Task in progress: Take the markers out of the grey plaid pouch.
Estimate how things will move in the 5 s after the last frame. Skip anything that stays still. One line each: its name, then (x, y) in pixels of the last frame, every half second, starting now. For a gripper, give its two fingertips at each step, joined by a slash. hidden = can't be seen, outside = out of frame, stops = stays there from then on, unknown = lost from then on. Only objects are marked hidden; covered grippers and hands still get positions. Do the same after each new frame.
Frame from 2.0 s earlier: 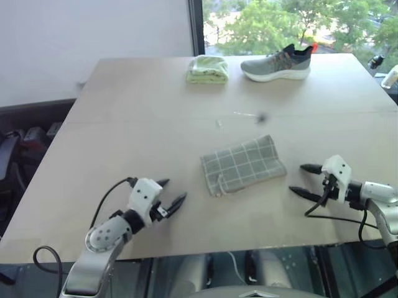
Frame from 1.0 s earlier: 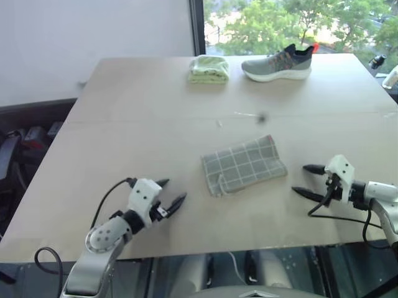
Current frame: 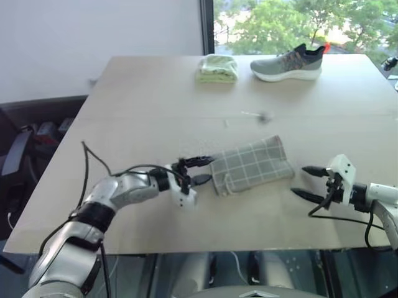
grey plaid pouch: (251, 165) (261, 163) (261, 160) (262, 156) (260, 153) (260, 147) (260, 140) (264, 133) (258, 131) (252, 129) (249, 127)
left gripper: (216, 158)/(212, 176) (233, 161)/(229, 172) (235, 160)/(232, 165) (234, 152)/(233, 157) (231, 150)/(229, 155) (230, 150)/(229, 155) (229, 150)/(229, 154) (228, 149)/(229, 153) (229, 143)/(233, 152) (230, 138)/(236, 151) (232, 135)/(237, 149)
right gripper: (302, 168)/(290, 189) (304, 168)/(290, 187) (301, 166)/(287, 186) (274, 160)/(264, 186) (254, 167)/(243, 192) (262, 165)/(255, 184) (272, 158)/(267, 168) (292, 146)/(289, 151) (273, 146)/(271, 151) (254, 145)/(252, 150) (243, 146)/(242, 149)

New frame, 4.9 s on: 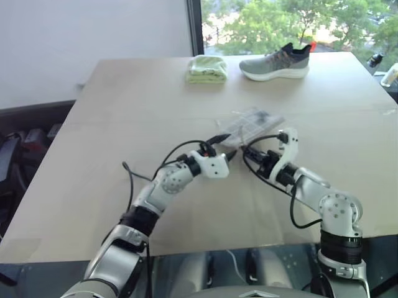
grey plaid pouch: (249, 127) (248, 128) (252, 136) (256, 138) (256, 139) (255, 138) (252, 136) (253, 137) (260, 146) (261, 151) (260, 150)
left gripper: (231, 134)/(238, 150) (237, 137)/(235, 144) (238, 144)/(236, 151) (241, 146)/(238, 153) (244, 148)/(242, 155) (231, 142)/(229, 148) (232, 141)/(230, 147) (237, 141)/(235, 147) (243, 148)/(243, 153) (243, 152)/(244, 157) (240, 147)/(242, 151)
right gripper: (243, 146)/(242, 149) (244, 146)/(243, 149) (267, 140)/(265, 143) (292, 135)/(289, 138) (294, 138)/(291, 141) (333, 139)/(330, 142) (291, 135)/(288, 138) (267, 140)/(265, 143) (253, 148)/(252, 151) (249, 152)/(250, 157) (248, 147)/(251, 156)

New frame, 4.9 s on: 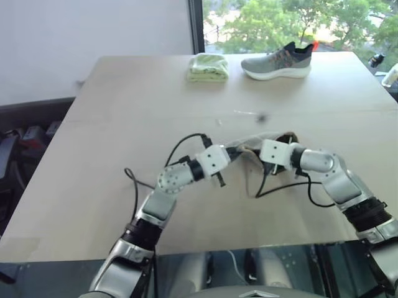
grey plaid pouch: (261, 150) (256, 148) (249, 141) (244, 135) (250, 135) (257, 135) (260, 138) (267, 155) (274, 168) stops
green highlighter marker: hidden (266, 150) (298, 139) (317, 147) hidden hidden (313, 148) hidden (313, 148) stops
left gripper: (241, 148)/(243, 152) (235, 142)/(236, 145) (225, 139)/(226, 143) (216, 138)/(218, 141) (226, 143)/(228, 146) (236, 148)/(238, 151) (236, 153)/(239, 156) (244, 160)/(247, 164) (249, 170)/(251, 174) (248, 175)/(250, 179) (246, 176)/(248, 181)
right gripper: (247, 148)/(251, 158) (254, 143)/(255, 151) (289, 132)/(286, 140) (326, 129)/(313, 143) (295, 133)/(287, 142) (265, 137)/(262, 142) (283, 128)/(281, 133) (276, 142)/(275, 147) (266, 166)/(264, 170) (259, 169)/(259, 178) (255, 169)/(255, 179)

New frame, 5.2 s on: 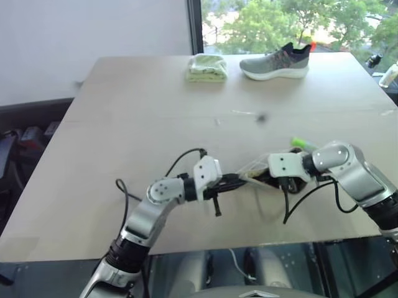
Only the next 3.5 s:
grey plaid pouch: (273, 169) (269, 163) (266, 157) (257, 147) (248, 142) (206, 131) (183, 134) (185, 134)
black marker with red cap: hidden hidden hidden (266, 156) (265, 163) (307, 170) (305, 178) (307, 165)
left gripper: (246, 176)/(248, 181) (246, 169)/(248, 173) (243, 161)/(245, 165) (234, 159)/(236, 163) (226, 153)/(228, 157) (190, 150)/(193, 153) (163, 157)/(175, 165) (155, 194)/(173, 209)
right gripper: (254, 169)/(253, 178) (265, 169)/(264, 174) (260, 162)/(261, 166) (261, 152)/(260, 161) (262, 156)/(260, 168) (305, 164)/(300, 171) (298, 155)/(285, 170) (319, 181)/(308, 198)

